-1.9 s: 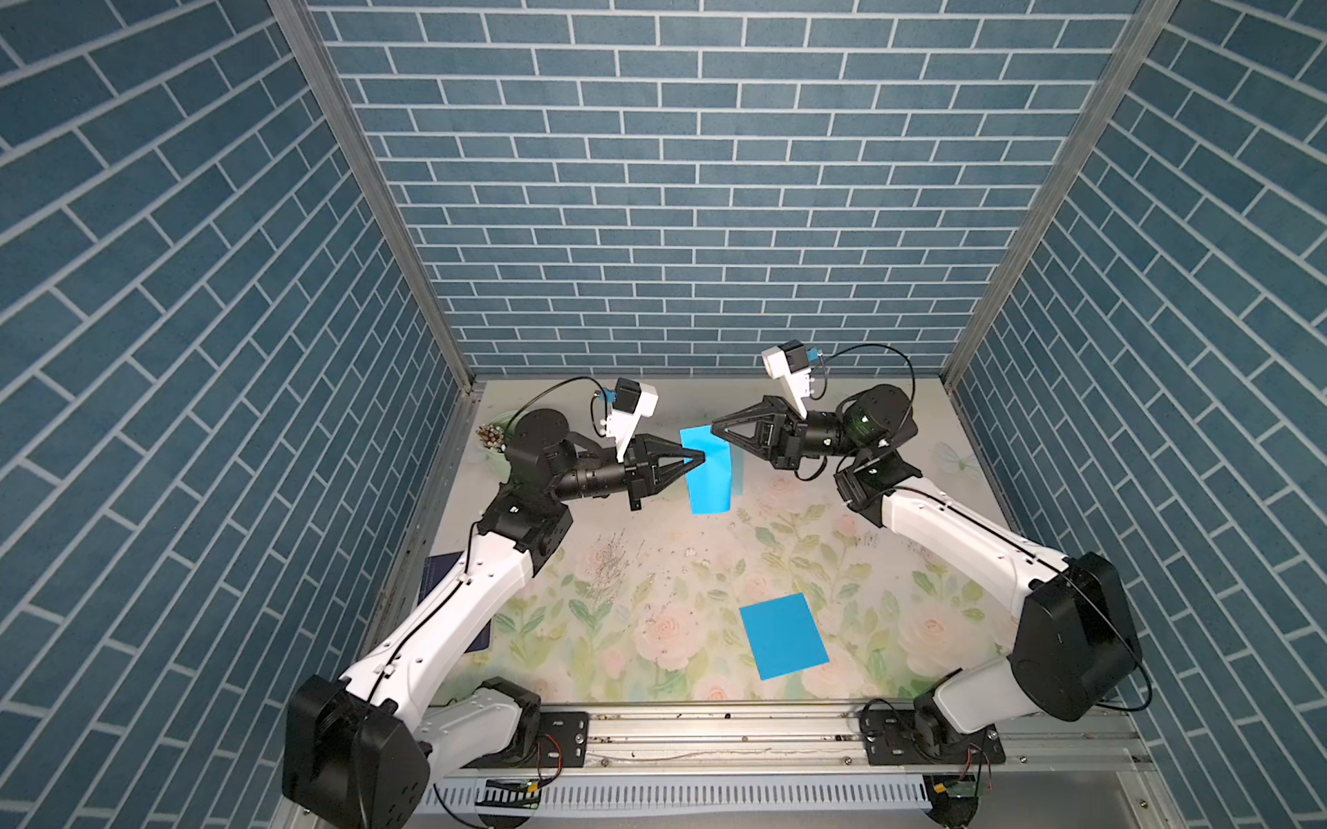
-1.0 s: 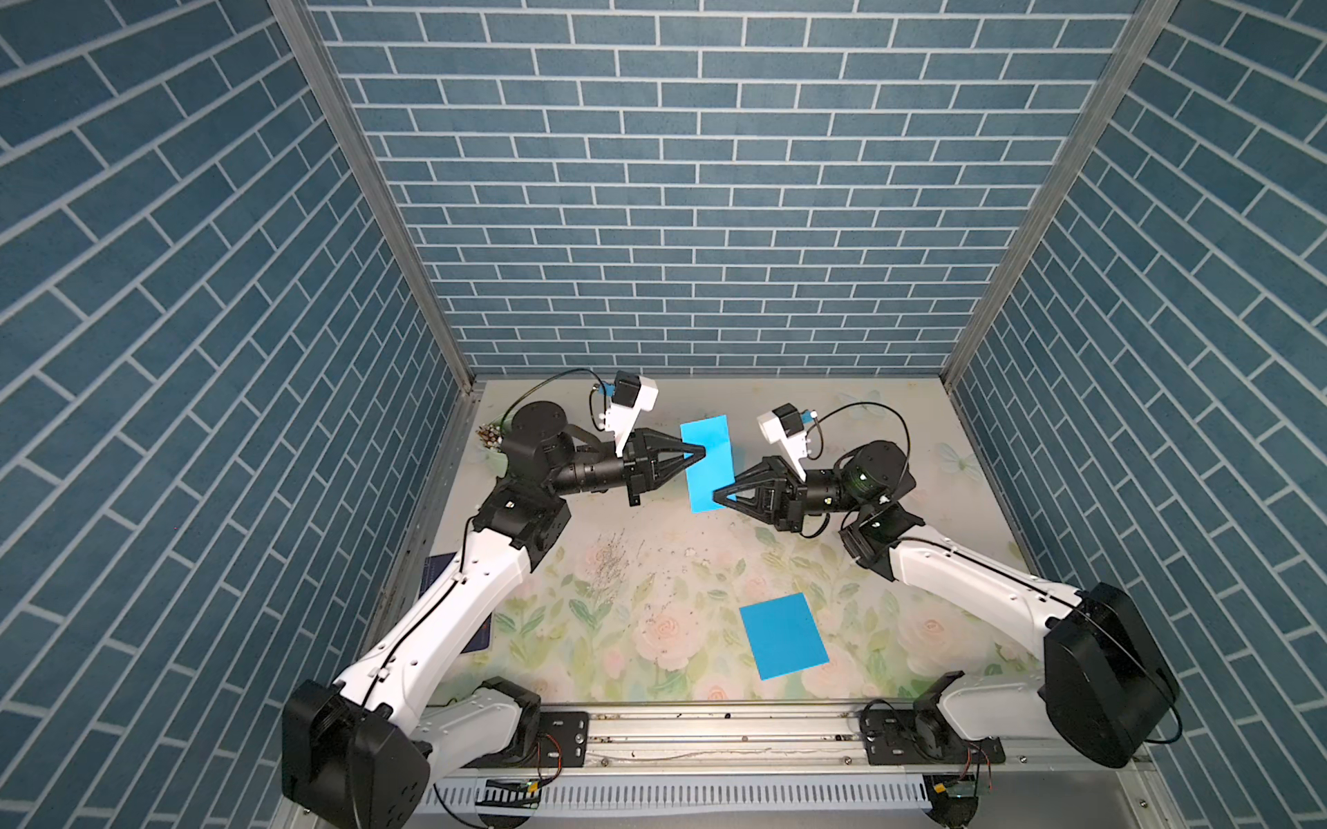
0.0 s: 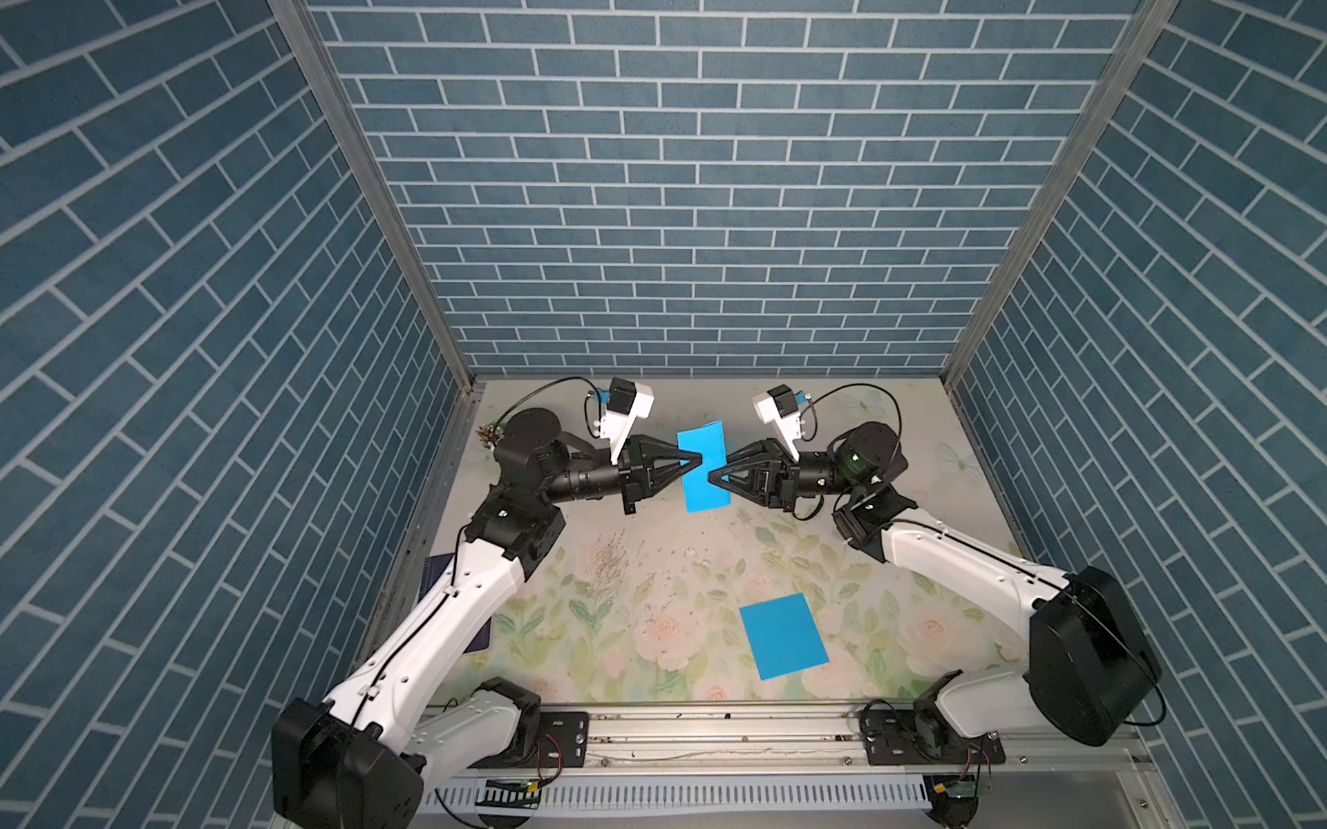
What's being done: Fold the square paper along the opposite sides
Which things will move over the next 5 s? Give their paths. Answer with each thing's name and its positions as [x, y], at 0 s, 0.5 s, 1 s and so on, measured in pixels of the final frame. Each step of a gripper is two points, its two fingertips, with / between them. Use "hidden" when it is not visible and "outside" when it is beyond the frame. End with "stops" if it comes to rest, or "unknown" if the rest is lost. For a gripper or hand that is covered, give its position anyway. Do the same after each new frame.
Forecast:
blue square paper: [703, 466] [703, 469] [703, 468] [688, 477] [666, 529] [681, 531] [673, 545] stops
robot's left gripper: [700, 457]/[701, 458] [697, 461]/[702, 472] [695, 462]/[699, 470] [692, 461]/[692, 462] [662, 533]/[663, 533] [682, 523]/[683, 524] [672, 541]/[672, 541] stops
robot's right gripper: [711, 475]/[708, 469] [709, 471]/[708, 470] [709, 464]/[709, 464] [716, 470]/[712, 459] [729, 515]/[742, 497] [705, 534]/[720, 513] [694, 548]/[699, 539] [681, 545]/[681, 544] [677, 546]/[677, 545] [671, 543]/[671, 542] [667, 551]/[667, 550]

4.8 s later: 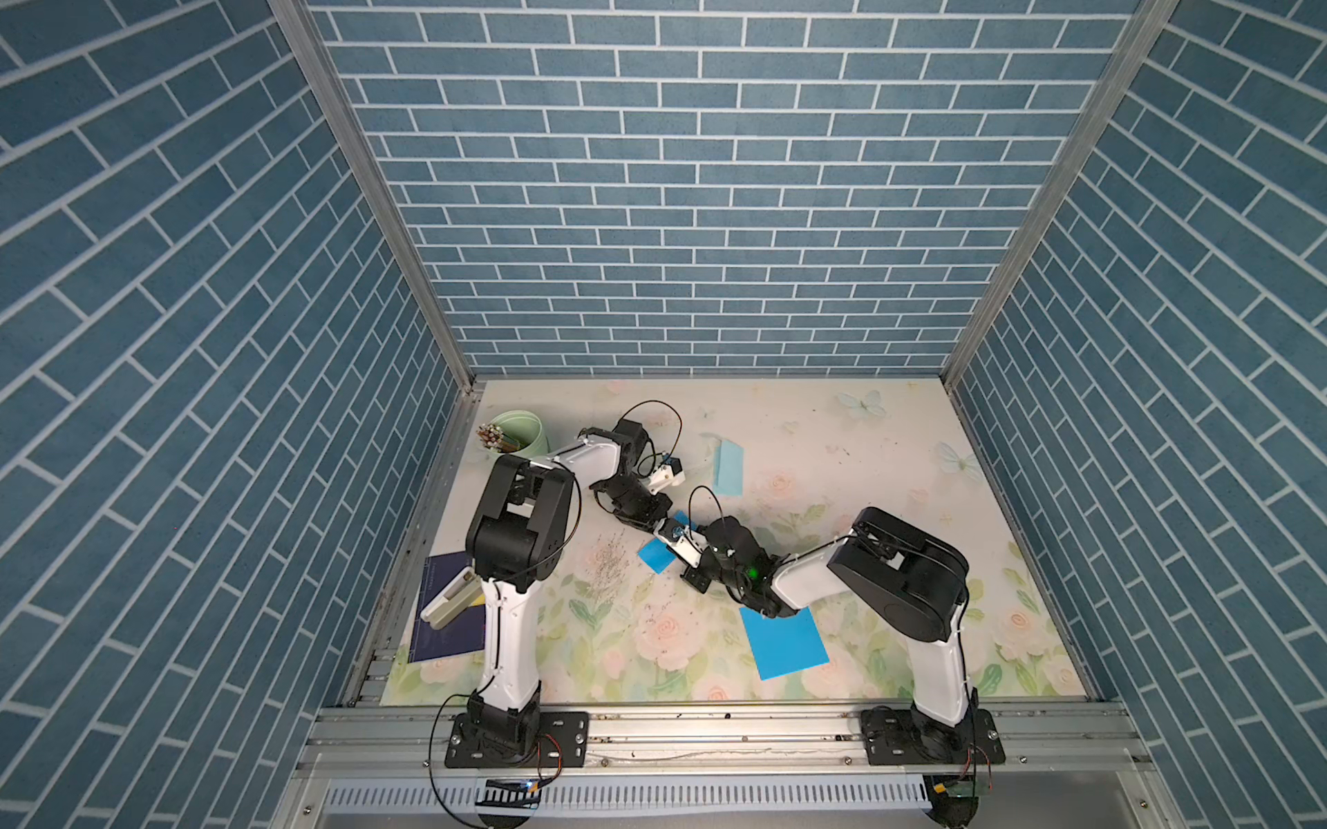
robot's right gripper: [667, 549]/[668, 549] [658, 560]/[658, 559] [654, 573]/[655, 572] [673, 570]/[673, 569] [684, 557]/[684, 556] [693, 553]/[693, 553] [706, 537]/[707, 537] [681, 543]/[682, 542] [698, 532]/[698, 531] [703, 529]/[706, 526] [676, 548]/[678, 543]

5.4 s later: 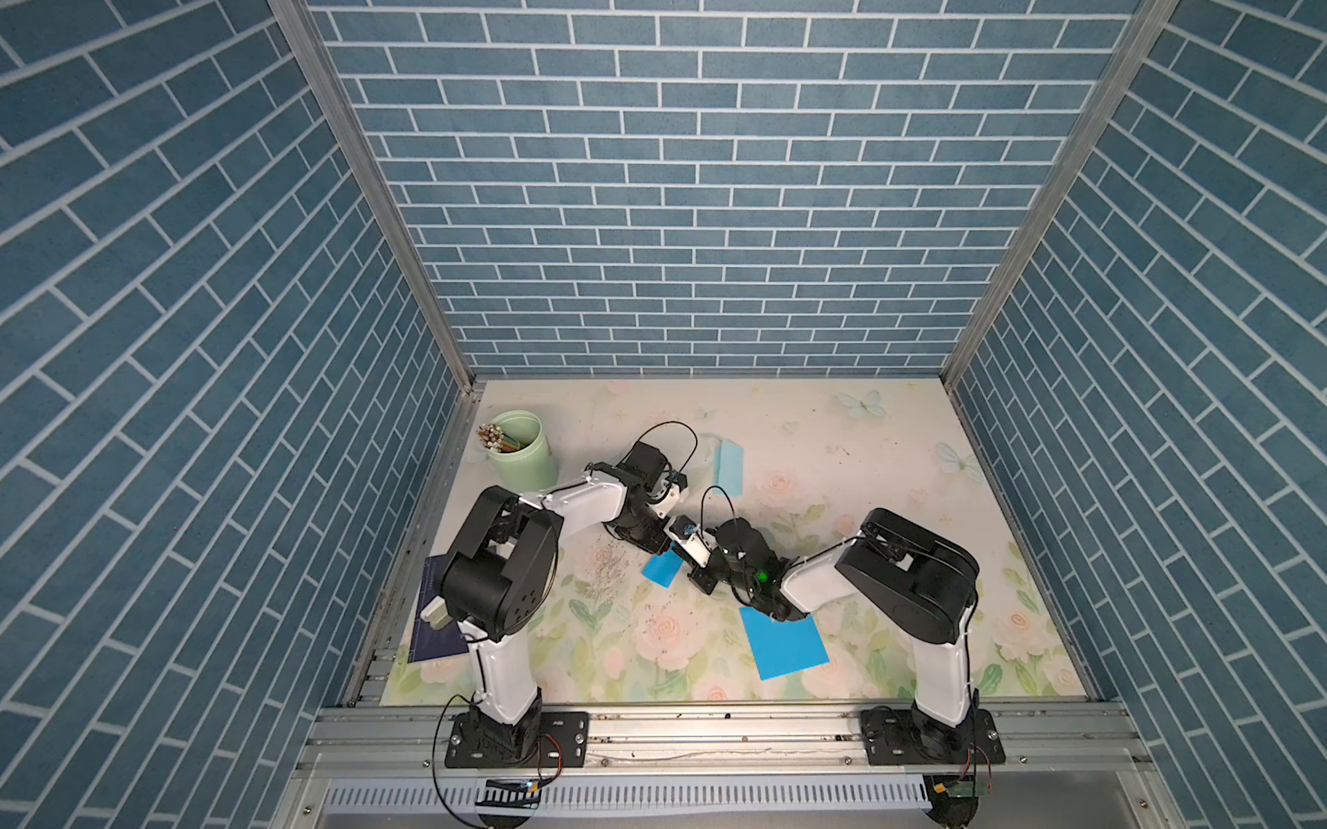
robot's right gripper: [673, 553]/[675, 548] [671, 563]/[675, 556] [662, 578]/[666, 570] [662, 596]/[665, 587] [677, 569]/[680, 564] [666, 575]/[667, 572] [662, 576]/[663, 574] [657, 580]/[658, 577] [657, 582]/[658, 579] [656, 583]/[657, 581] [650, 594]/[650, 592]

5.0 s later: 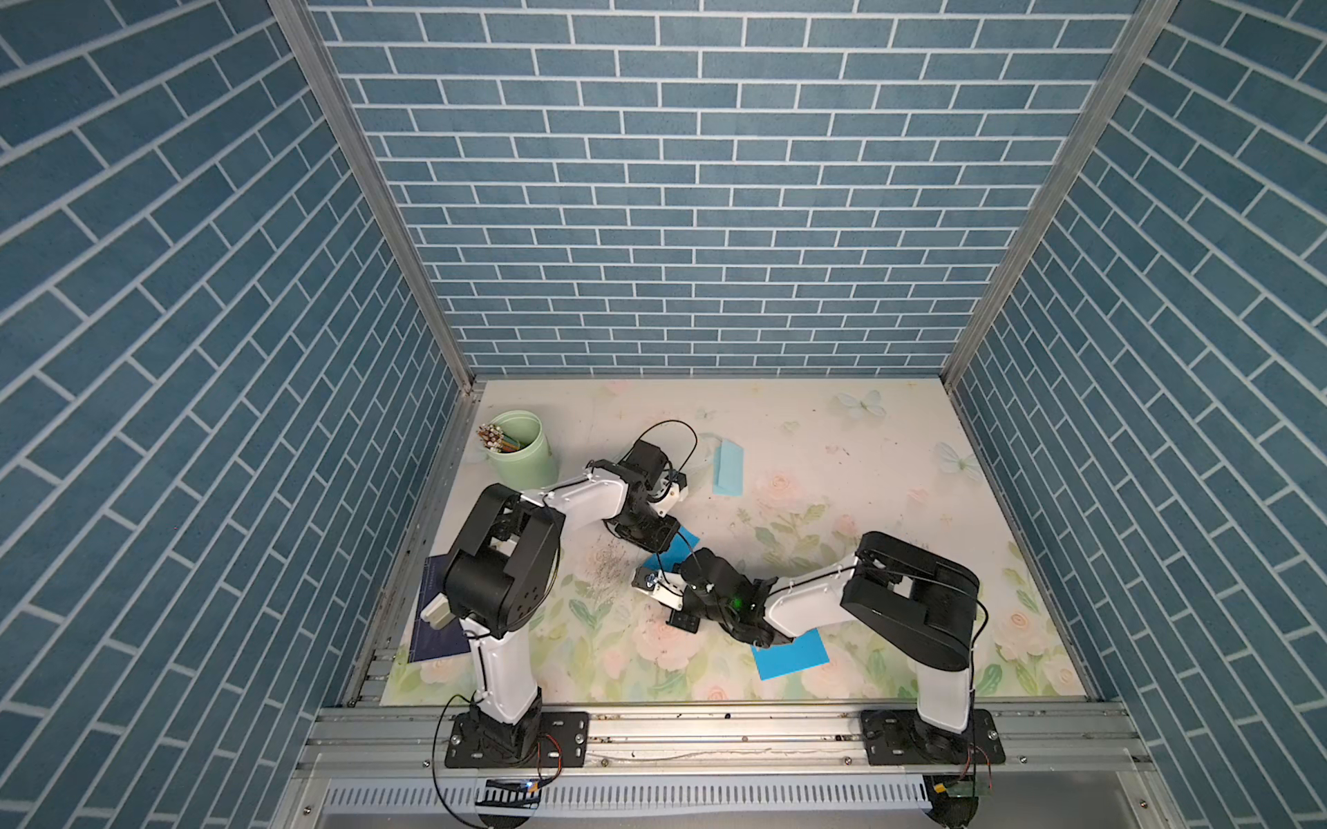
blue square paper: [668, 558] [668, 558] [668, 558] [668, 558] [668, 558] [668, 558] [668, 558] [663, 554] [659, 551] [657, 479] [681, 459]
robot's left gripper: [665, 548]/[666, 548] [665, 548]/[666, 548] [665, 548]/[666, 549] [665, 548]/[666, 549] [665, 548]/[666, 549] [665, 548]/[666, 549] [665, 548]/[666, 549] [665, 548]/[666, 548] [665, 548]/[666, 548] [662, 446]/[663, 446] [679, 449]/[680, 449]
robot's right gripper: [650, 594]/[650, 592] [695, 534]/[695, 532] [686, 551]/[686, 550] [680, 543]/[681, 542] [694, 546]/[694, 545] [697, 541]/[698, 540] [686, 536]/[687, 535] [689, 536]/[690, 535] [699, 532]/[700, 532] [749, 482]/[750, 481] [757, 493]/[758, 492]

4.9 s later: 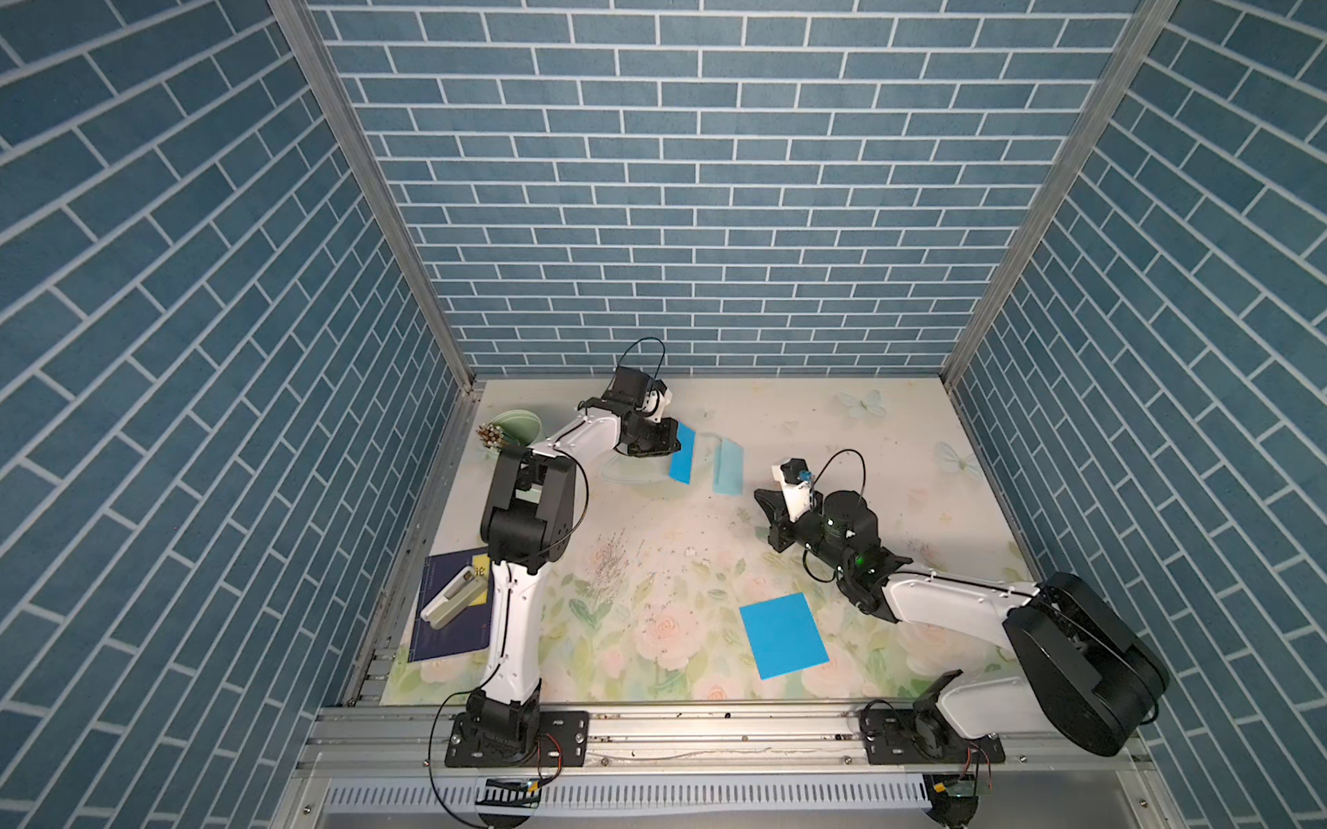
blue square paper: [784, 634] [784, 634] [784, 634] [784, 634] [784, 634] [751, 593] [744, 580] stops
robot's left gripper: [679, 446]/[680, 446] [671, 472]/[674, 472] [657, 468]/[682, 464] [645, 455]/[677, 447] [660, 509]/[708, 506] [653, 526]/[700, 520] [673, 556]/[714, 548] [704, 565]/[744, 559] [700, 564]/[739, 557] [707, 572]/[750, 564] [716, 566]/[755, 559]
robot's right gripper: [756, 494]/[757, 493] [757, 495]/[758, 495] [754, 497]/[755, 497] [755, 504]/[759, 502] [776, 622]/[783, 619] [750, 594]/[757, 592] [761, 582]/[778, 579] [754, 602]/[770, 597] [748, 586]/[762, 582] [763, 599]/[779, 596] [744, 591]/[757, 587]

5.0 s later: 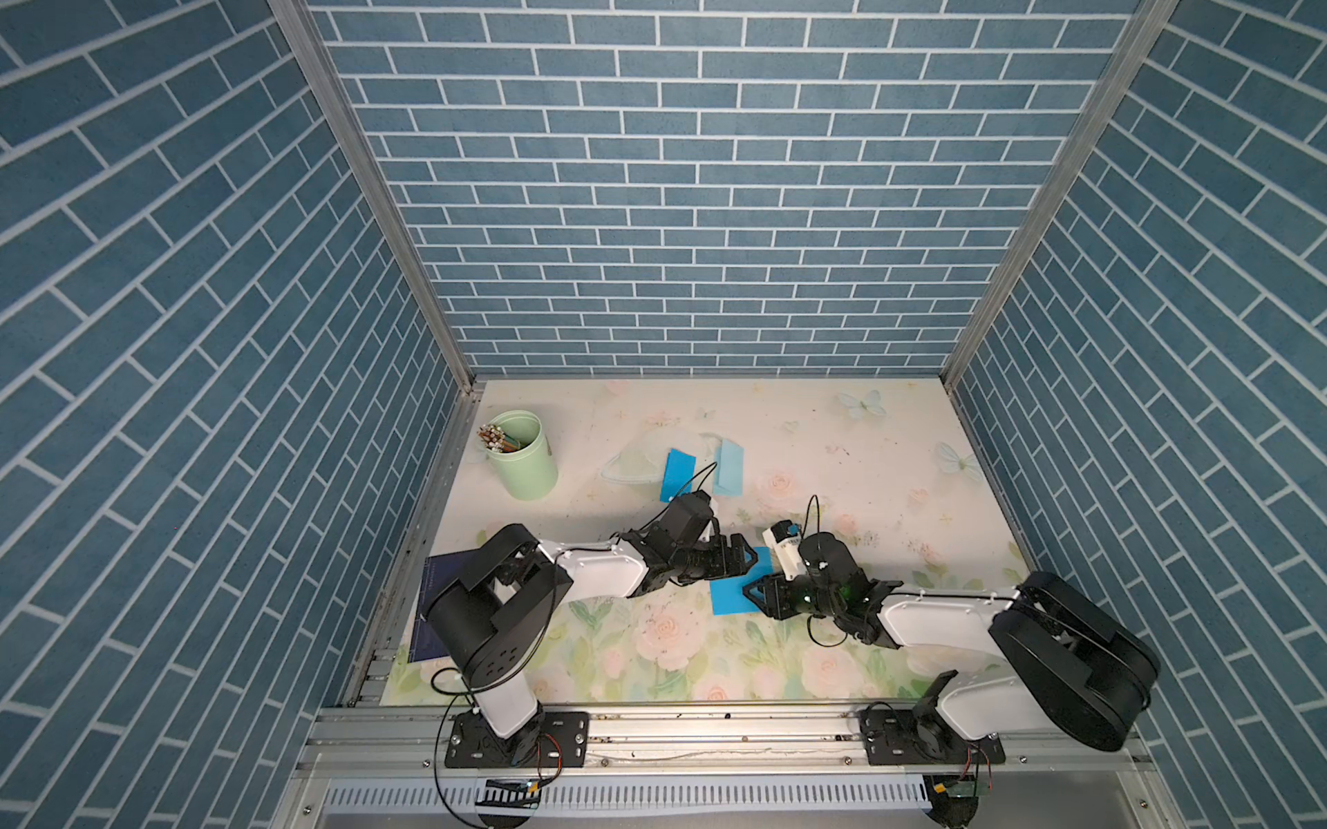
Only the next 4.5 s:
blue square paper: [742, 580] [741, 580] [736, 575] [733, 573] [731, 574] [726, 565] [717, 517] [727, 499] [728, 496] [731, 480]
robot's left gripper: [716, 566]/[755, 559] [694, 573]/[739, 564] [710, 567]/[752, 559] [718, 565]/[742, 560] [718, 565]/[742, 560] [719, 567]/[727, 566] [710, 514]/[714, 514] [722, 486]/[725, 486] [723, 484]/[727, 484] [677, 458]/[705, 456]
robot's right gripper: [744, 591]/[757, 587] [762, 589]/[784, 588] [746, 585]/[765, 585] [736, 586]/[753, 585] [735, 587]/[751, 585] [734, 587]/[751, 586] [761, 526]/[776, 526] [752, 499]/[758, 502] [738, 490]/[739, 491] [743, 474]/[743, 473]

